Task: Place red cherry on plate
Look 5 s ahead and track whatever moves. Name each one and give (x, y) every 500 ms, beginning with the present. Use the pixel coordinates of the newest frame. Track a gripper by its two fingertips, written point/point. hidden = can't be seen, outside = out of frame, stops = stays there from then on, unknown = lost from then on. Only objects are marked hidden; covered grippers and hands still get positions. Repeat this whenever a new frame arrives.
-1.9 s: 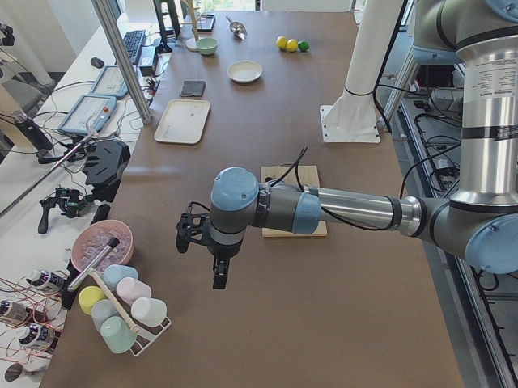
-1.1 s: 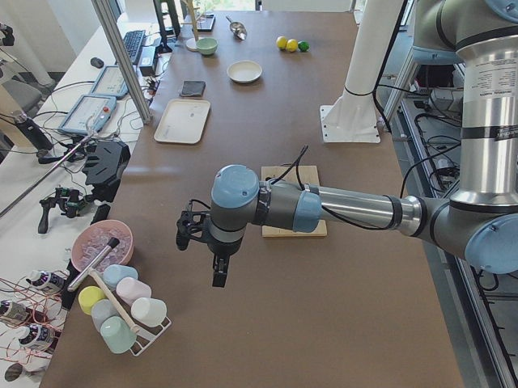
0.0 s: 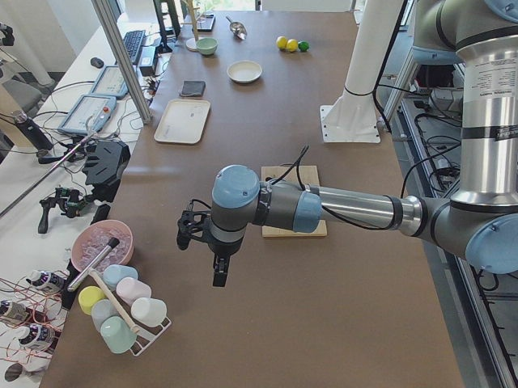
cream round plate: (244, 72) (244, 72) (244, 72) (244, 72) (244, 72) (244, 72) (246, 72) (248, 73) (245, 72) (240, 80) (240, 99)
left gripper: (219, 286)/(219, 283) (216, 284)/(217, 281) (214, 282)/(214, 279) (212, 276)/(213, 273) (210, 271)/(211, 268) (209, 266)/(210, 263) stops
right gripper: outside outside outside outside outside (248, 59)/(248, 56) (247, 60)/(247, 57) (247, 62)/(247, 59) (243, 62)/(243, 59) (238, 69)/(238, 66) (239, 87)/(239, 84)

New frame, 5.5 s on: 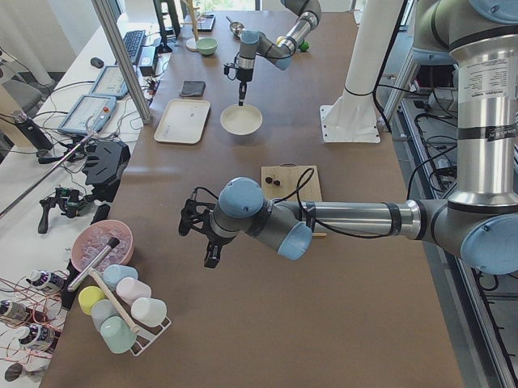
left gripper: (210, 268)/(210, 264) (217, 235)/(219, 232) (225, 203)/(227, 199) (240, 183)/(241, 180) (257, 179)/(257, 176) (266, 181)/(263, 178) (269, 182)/(265, 179) (272, 184)/(268, 180) (275, 185)/(270, 181) (275, 183)/(271, 179) (274, 181)/(271, 177)
right gripper: (240, 106)/(240, 103) (238, 95)/(238, 92) (235, 84)/(235, 81) (232, 74)/(232, 71) (228, 68)/(228, 65) (227, 64)/(227, 61) (226, 64)/(226, 61) stops

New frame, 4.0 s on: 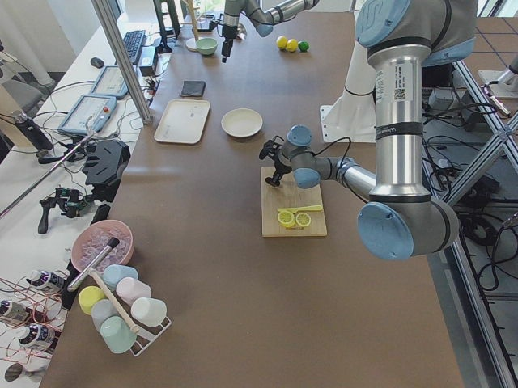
dark red cherry pair: (273, 181) (273, 180) (273, 178) (263, 160) (251, 137) (244, 125) (241, 122) (240, 120) hidden hidden hidden
left gripper: (275, 185)/(270, 181) (275, 183)/(271, 179) (274, 181)/(271, 177) (265, 162)/(261, 159) (252, 139)/(249, 136) (246, 127)/(242, 124) (243, 124)/(240, 121) (237, 123)/(234, 121) (222, 130)/(219, 128) (206, 140)/(204, 138) (181, 177)/(179, 175)
right gripper: (223, 63)/(223, 60) (223, 63)/(223, 59) (223, 62)/(223, 59) (223, 62)/(223, 59) (223, 62)/(223, 58) (223, 61)/(223, 58) (223, 61)/(223, 58) (224, 61)/(224, 58) (225, 61)/(225, 59) (227, 59)/(227, 57) (232, 42)/(232, 40)

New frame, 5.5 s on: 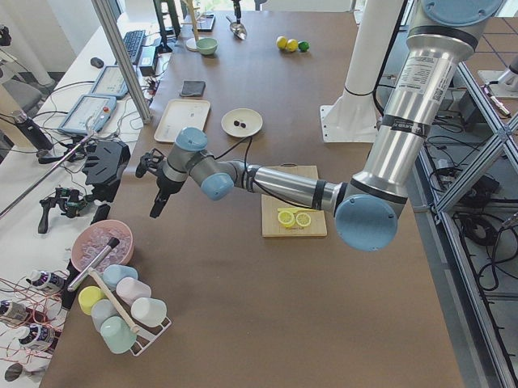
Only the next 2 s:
left gripper: (153, 217)/(153, 215) (172, 259)/(173, 256) (189, 286)/(190, 282) (201, 281)/(202, 278) (213, 277)/(213, 274)

